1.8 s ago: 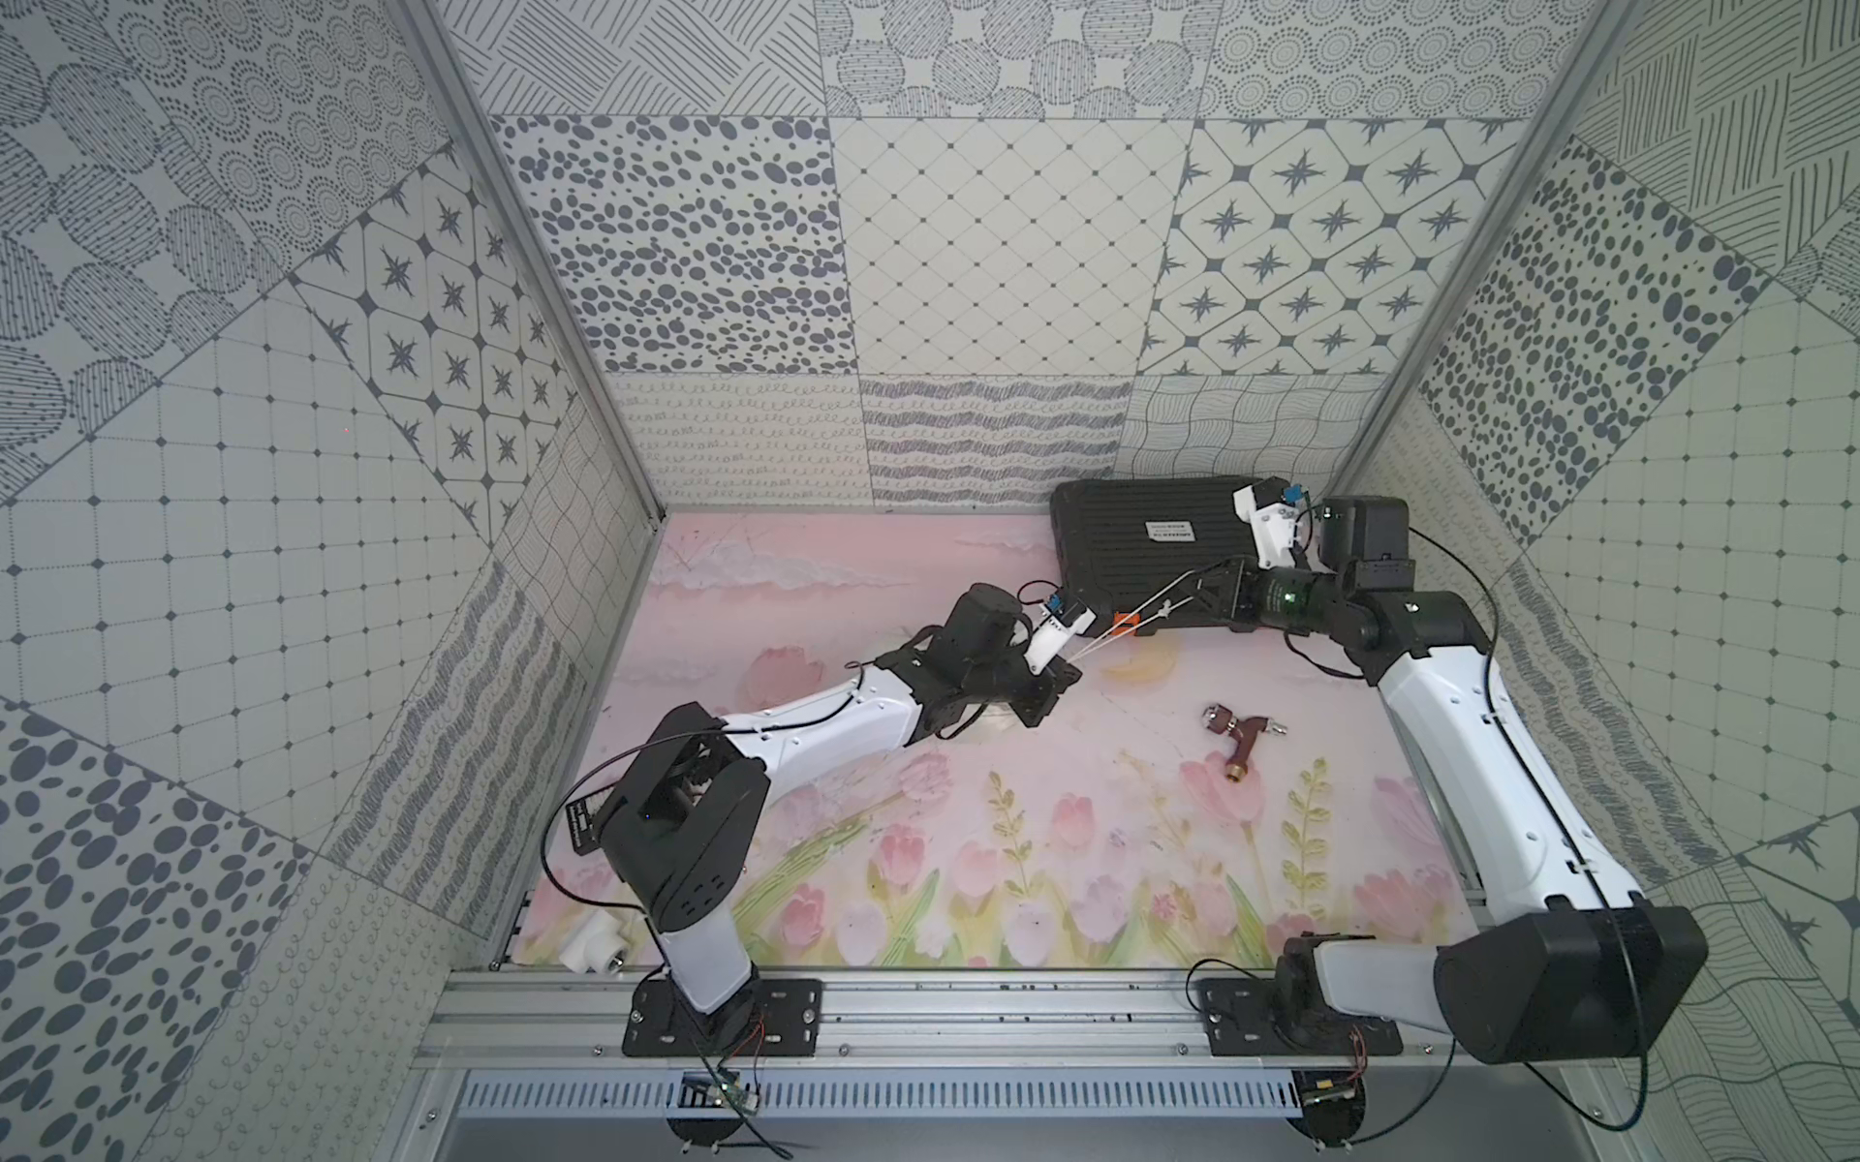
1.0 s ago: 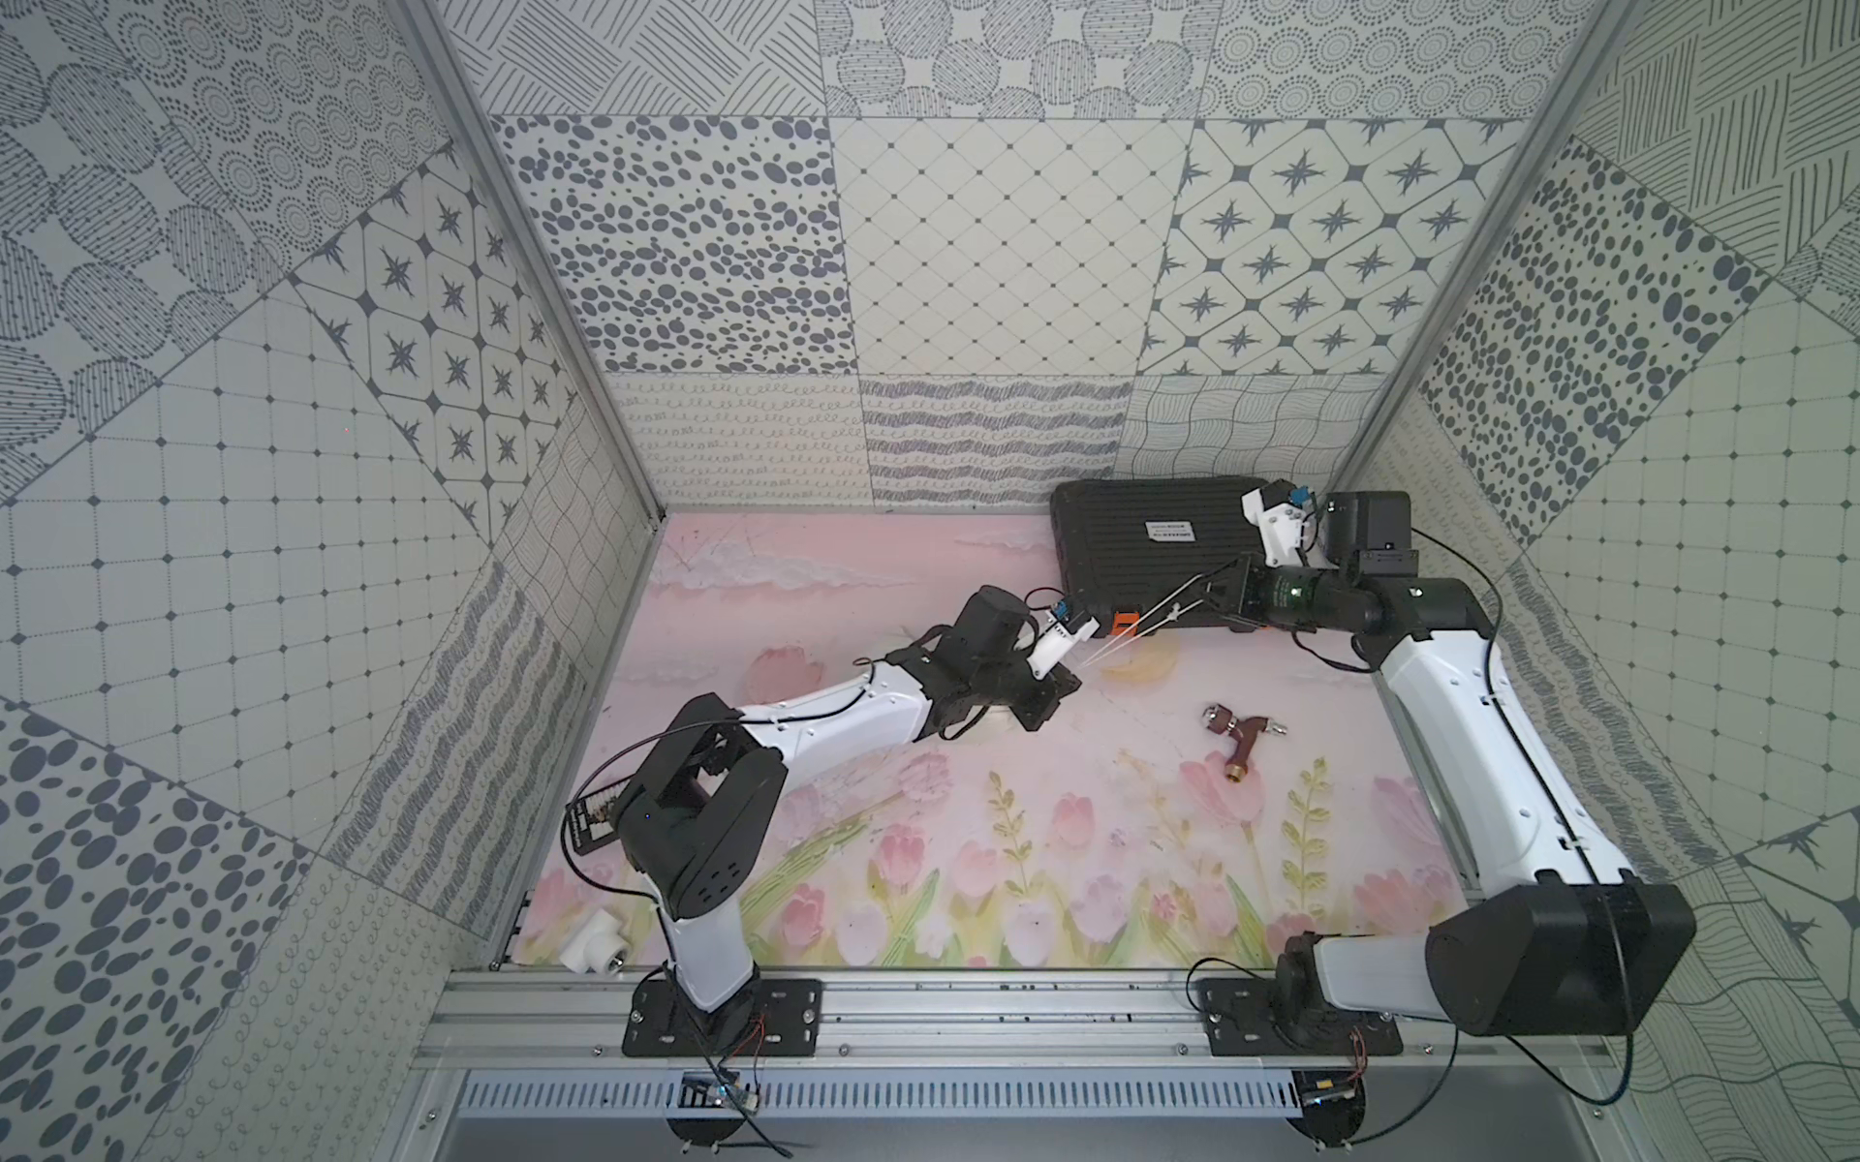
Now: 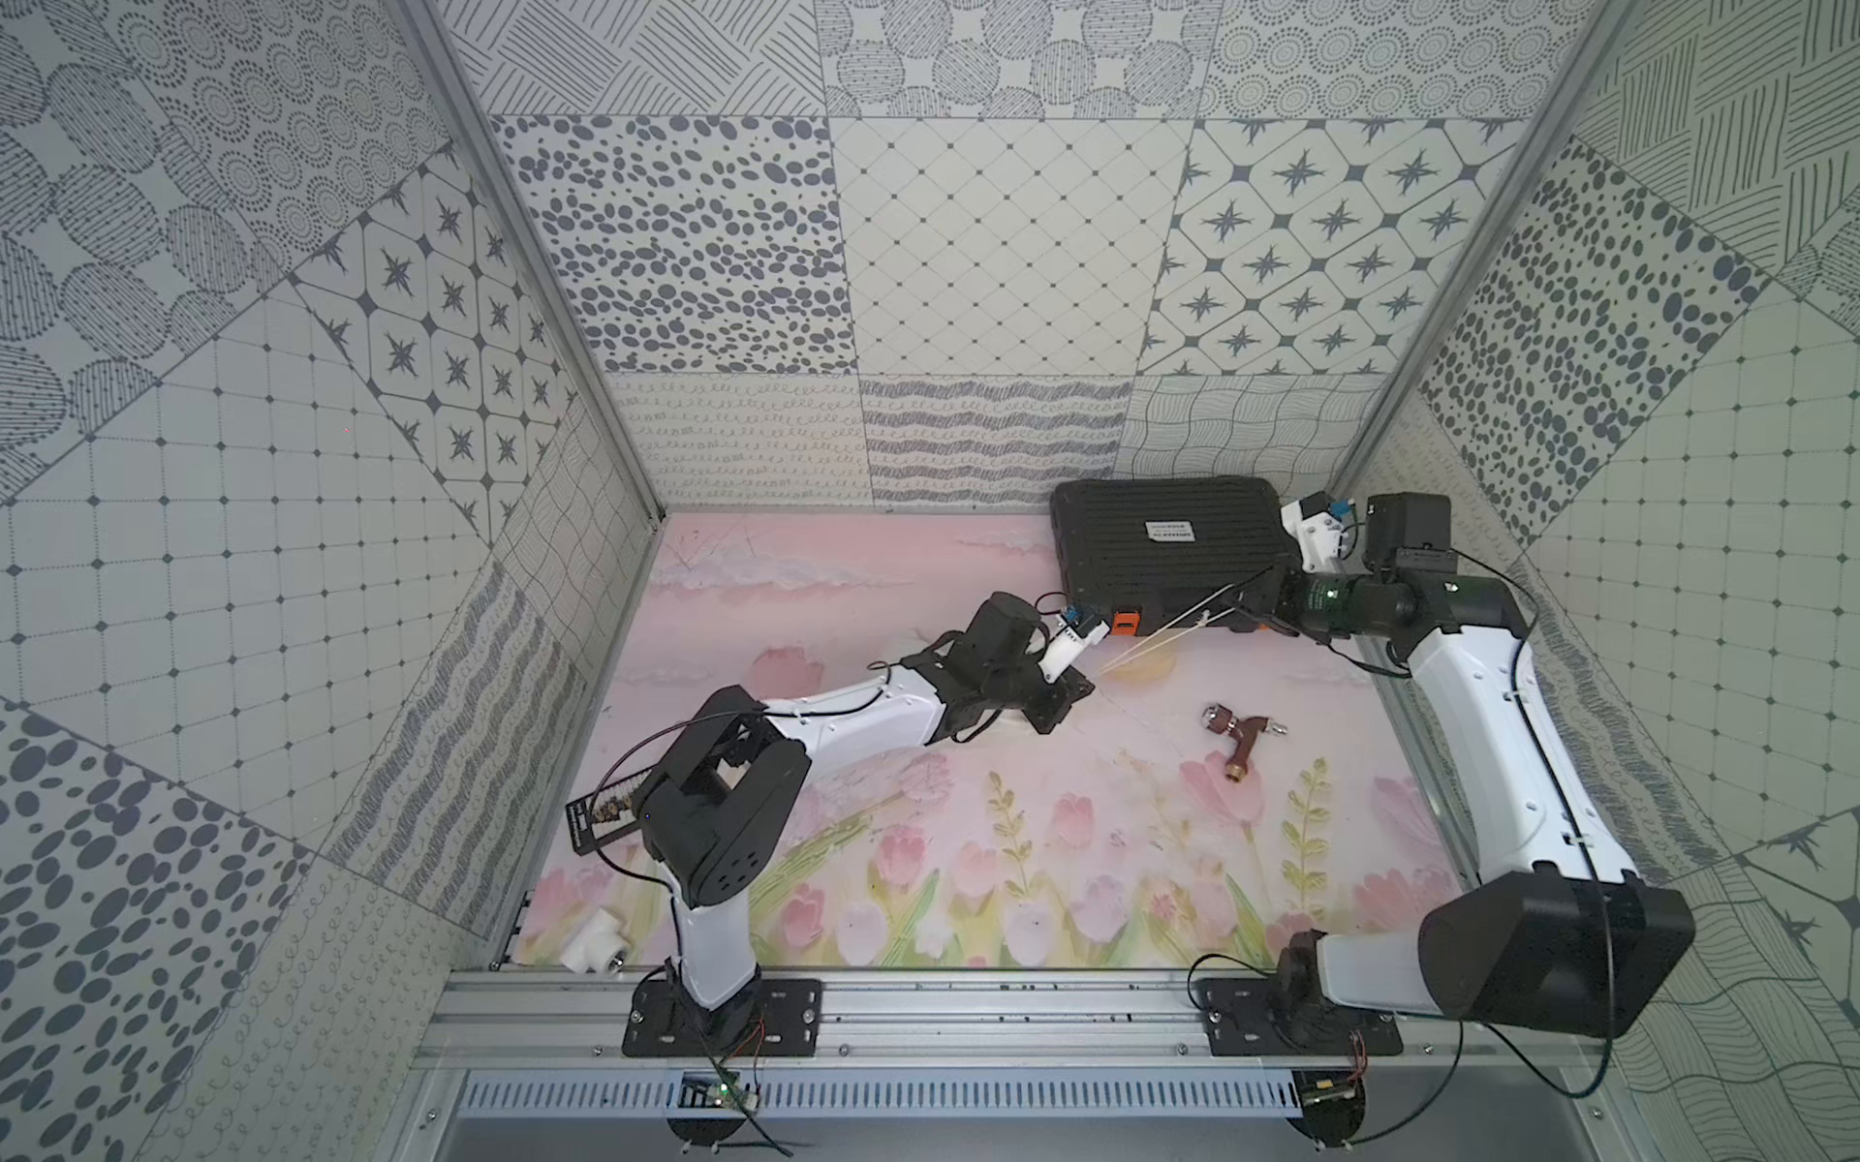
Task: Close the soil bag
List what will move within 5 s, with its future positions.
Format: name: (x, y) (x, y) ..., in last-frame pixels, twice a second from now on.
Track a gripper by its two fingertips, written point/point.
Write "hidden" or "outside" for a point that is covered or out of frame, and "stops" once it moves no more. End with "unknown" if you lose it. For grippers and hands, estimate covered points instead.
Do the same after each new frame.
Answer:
cream drawstring soil bag: (982, 686) (976, 686) (936, 686) (965, 683) (974, 682) (979, 680) (982, 686) (982, 686) (982, 686) (972, 676) (936, 650)
robot's left gripper: (1082, 689)/(1086, 694) (1066, 705)/(1072, 710) (994, 635)/(1000, 639) (950, 668)/(987, 704) (1041, 628)/(1074, 660) (1108, 610)/(1112, 614) (1103, 655)/(1103, 655) (1092, 682)/(1096, 687) (1092, 679)/(1096, 684) (1079, 657)/(1084, 661) (948, 520)/(954, 523)
robot's right gripper: (1230, 592)/(1232, 593) (1235, 593)/(1236, 594) (1176, 571)/(1176, 571) (1190, 515)/(1191, 515) (1182, 514)/(1184, 514) (1182, 518)/(1183, 518) (1188, 532)/(1190, 532) (1195, 544)/(1196, 545) (1237, 553)/(1238, 553) (1249, 564)/(1250, 565) (1125, 527)/(1126, 527)

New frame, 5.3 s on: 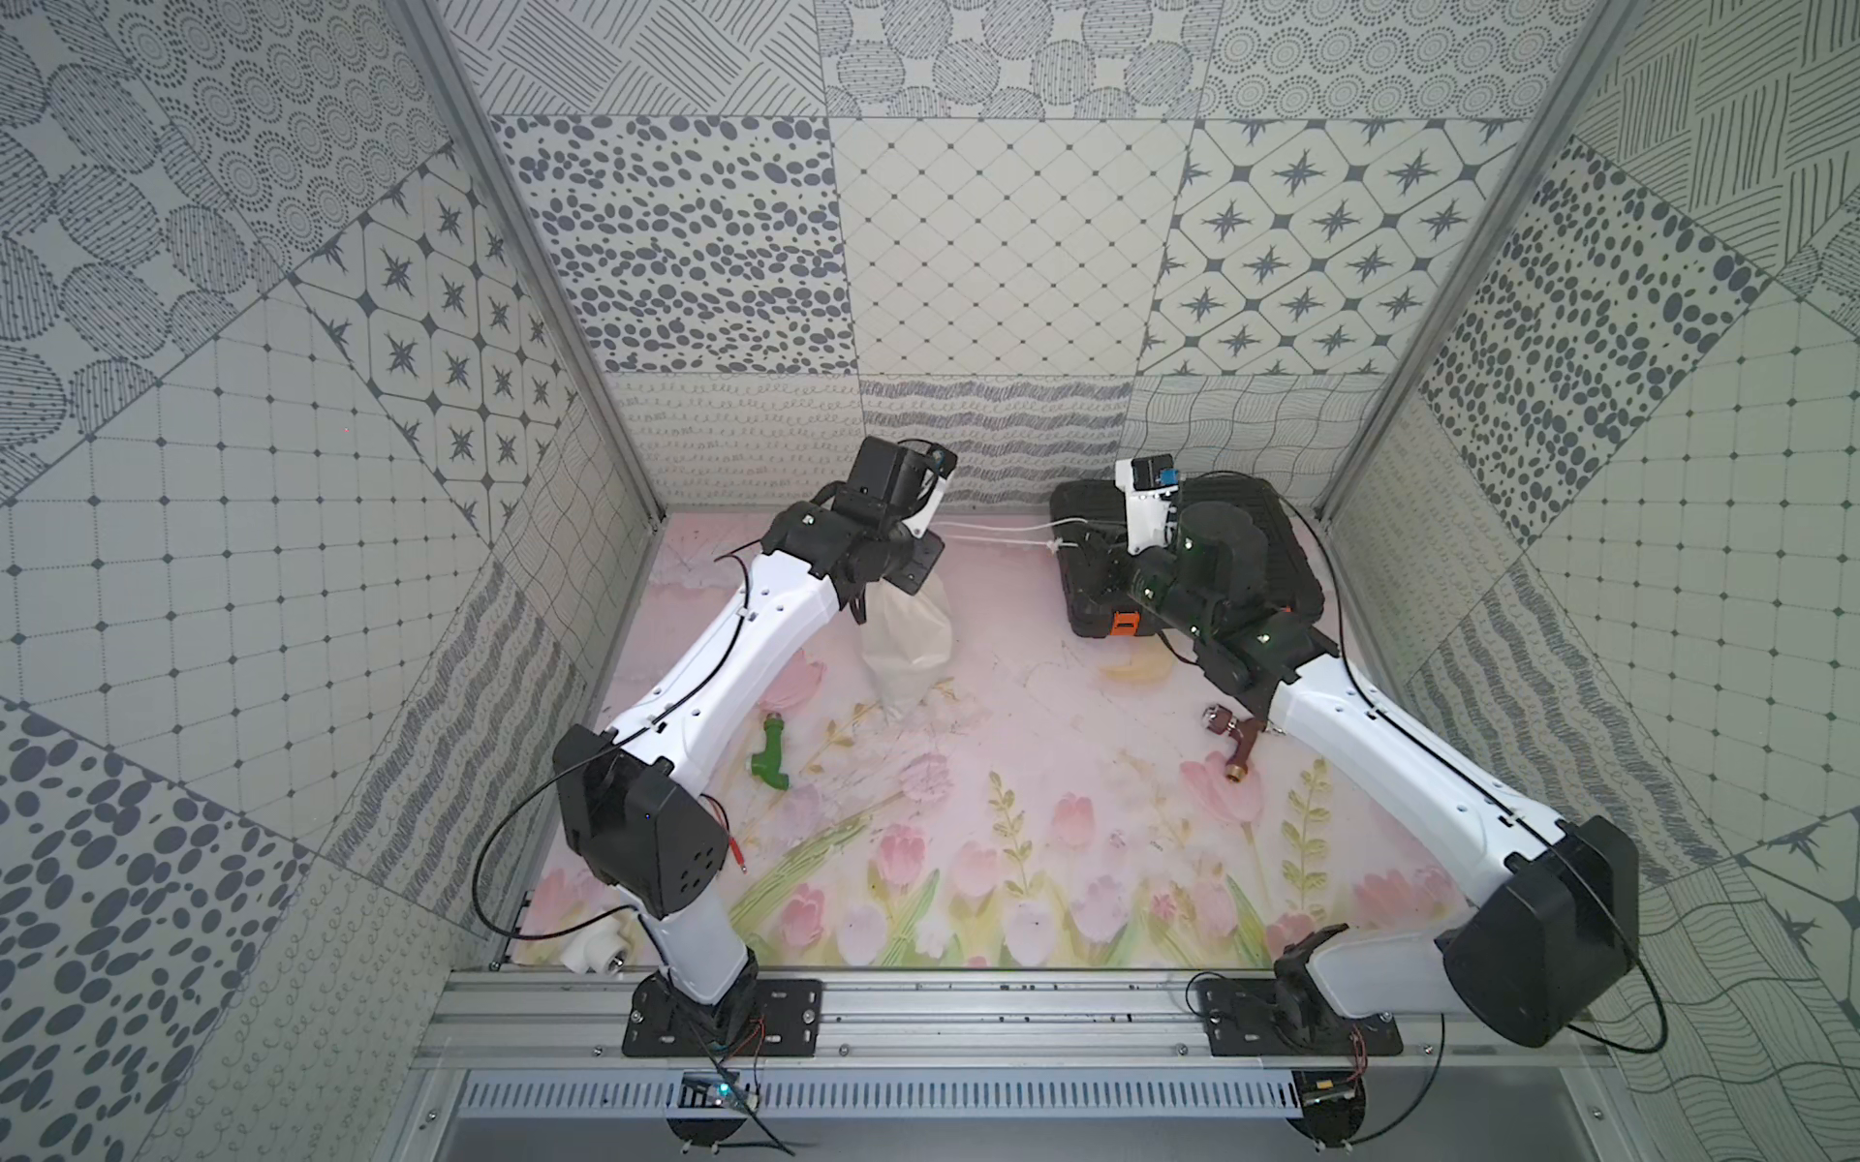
cream drawstring soil bag: (910, 630) (927, 681) (942, 691) (959, 683) (965, 677) (972, 677) stops
robot's left gripper: (909, 536)/(915, 540) (953, 679)/(967, 692) (1006, 654)/(1035, 683) (1048, 652)/(1062, 668) (1065, 623)/(1081, 640) (1085, 660)/(1089, 664) (1088, 677)/(1088, 677) (1090, 700)/(1090, 700) (1089, 685)/(1094, 690) stops
robot's right gripper: (1075, 528)/(1076, 528) (1123, 591)/(1124, 590) (1122, 577)/(1124, 576) (1138, 567)/(1140, 566) (1131, 570)/(1133, 569) (1127, 570)/(1129, 569) (1127, 559)/(1129, 558) (1150, 563)/(1152, 563) (1191, 556)/(1193, 556) (1206, 565)/(1208, 565) (1237, 578)/(1238, 578)

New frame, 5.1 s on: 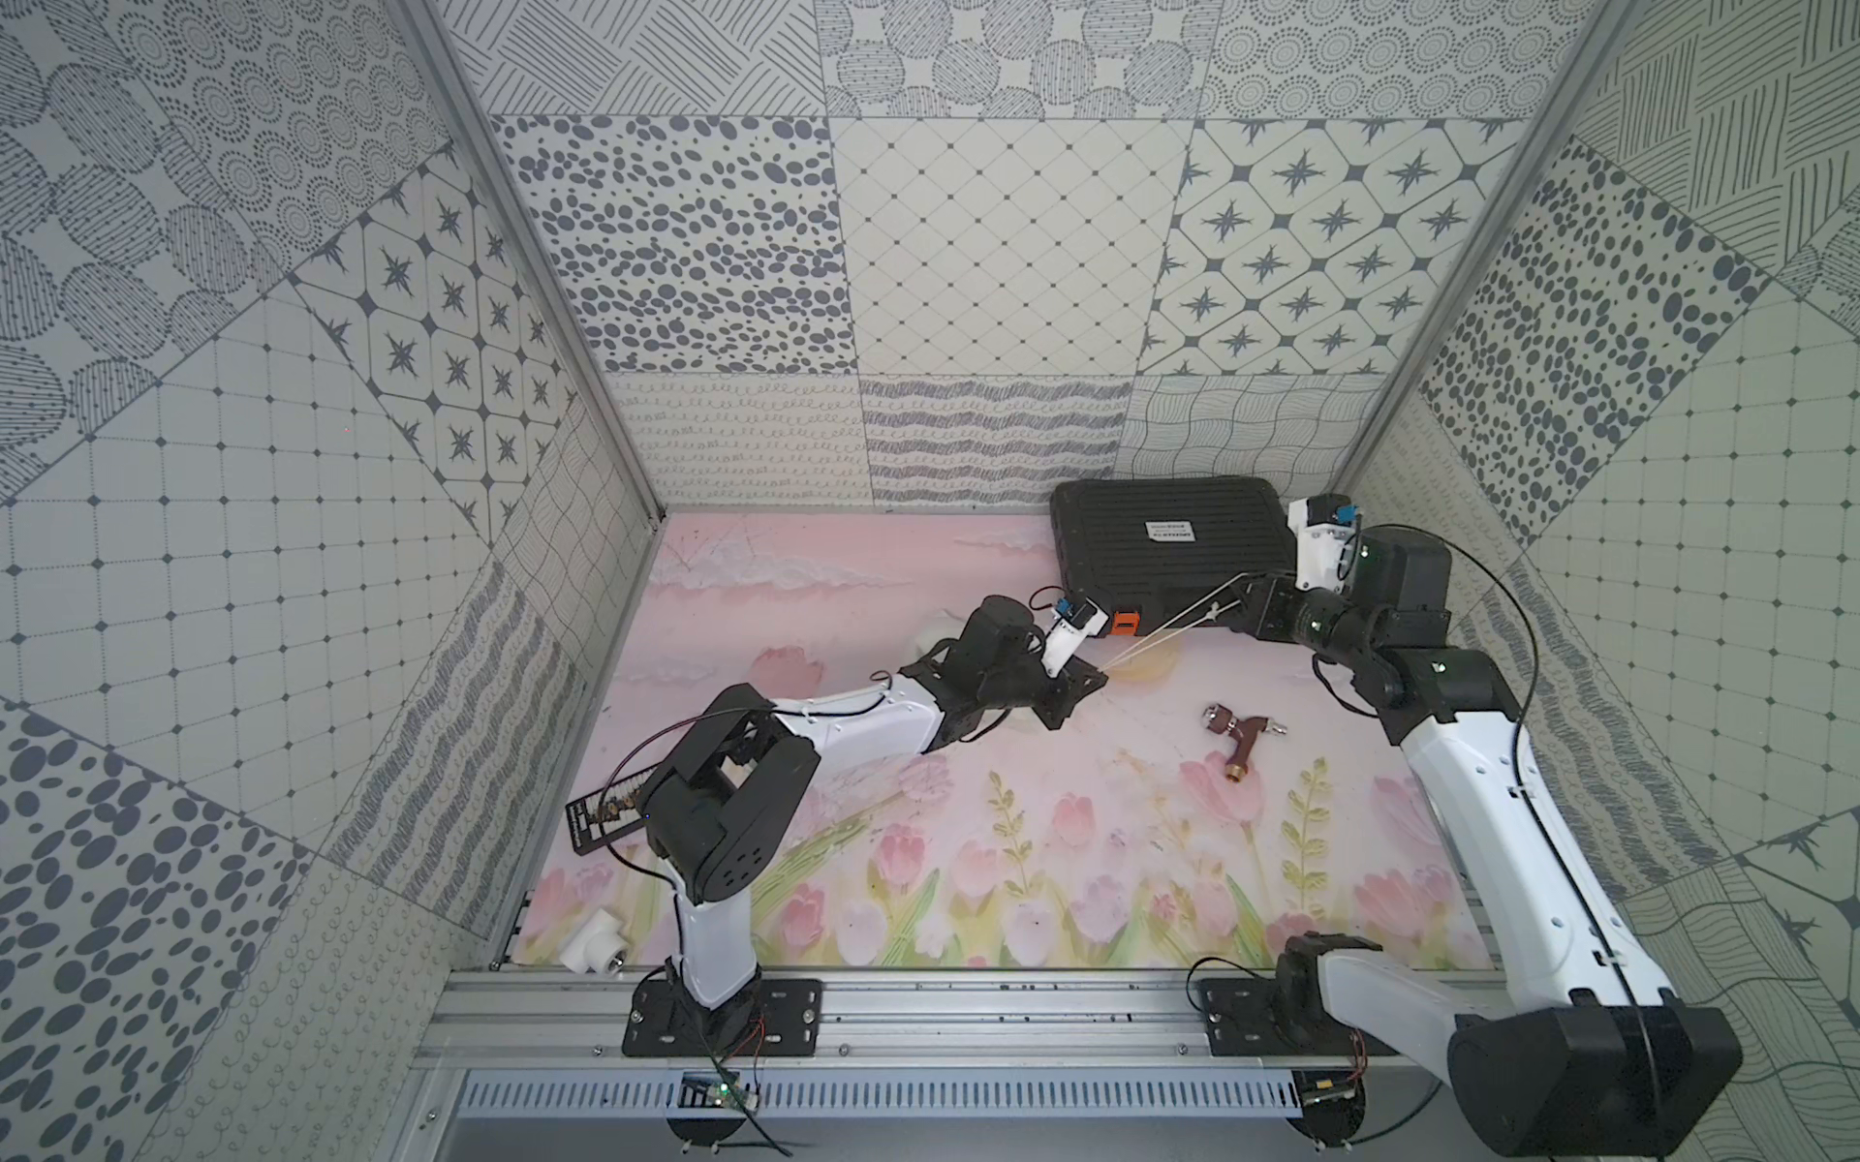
cream drawstring soil bag: (985, 674) (971, 677) (942, 680) (951, 702) (956, 713) stops
robot's left gripper: (1097, 682)/(1101, 685) (1072, 677)/(1075, 679) (1017, 664)/(1021, 667) (1007, 688)/(1010, 691) (985, 711)/(1025, 740) (937, 649)/(988, 673) (1037, 674)/(1086, 706) (1027, 660)/(1074, 679) (927, 633)/(987, 644) (766, 691)/(831, 678) (749, 694)/(816, 684)
robot's right gripper: (1241, 578)/(1243, 578) (1222, 591)/(1224, 592) (1167, 584)/(1169, 584) (1149, 606)/(1151, 606) (1126, 634)/(1184, 633) (1119, 639)/(1173, 632) (1098, 667)/(1152, 662) (1102, 679)/(1153, 665) (1203, 639)/(1274, 648) (1223, 653)/(1294, 662) (1206, 631)/(1274, 634)

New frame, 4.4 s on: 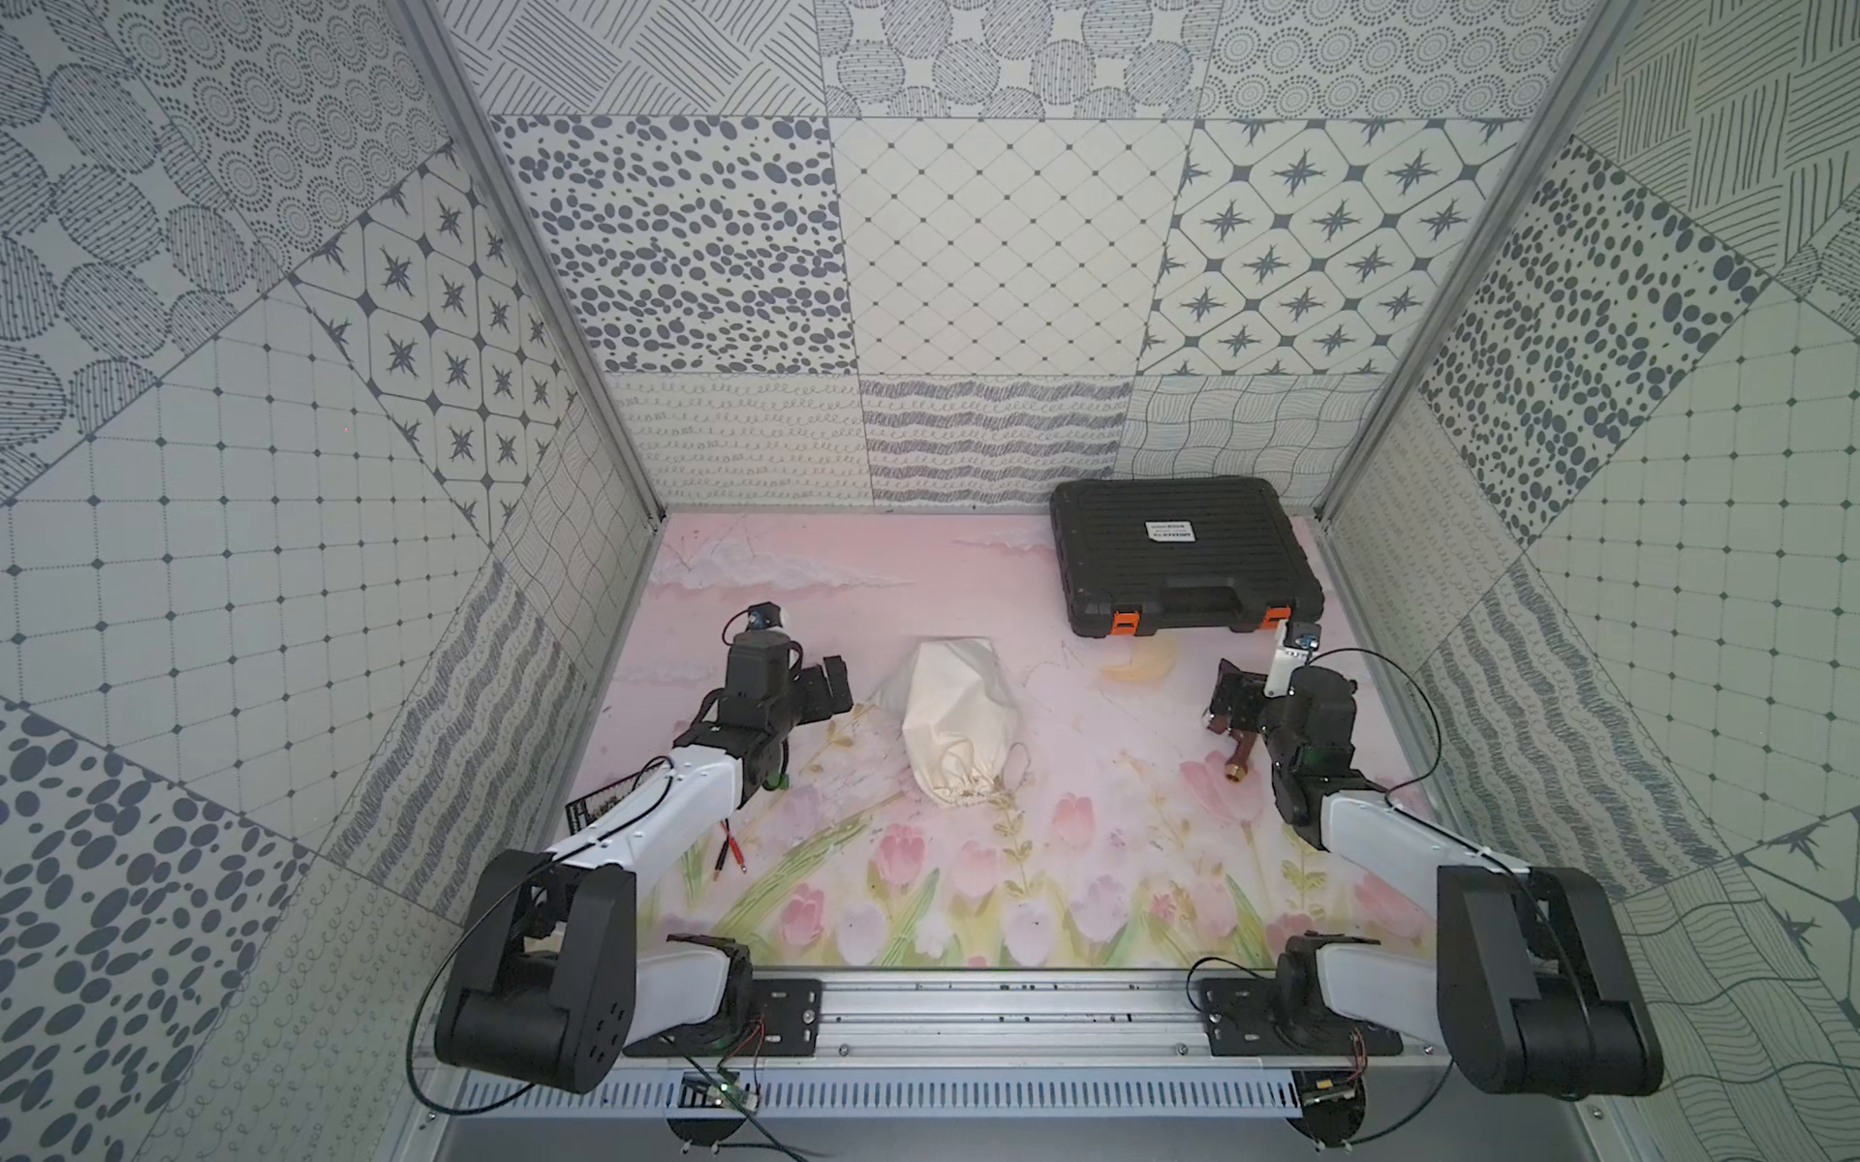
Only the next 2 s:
robot's right gripper: (1222, 664)/(1292, 674) (1210, 631)/(1279, 636) (1197, 612)/(1263, 613) (1193, 631)/(1260, 629) (1180, 661)/(1243, 659)

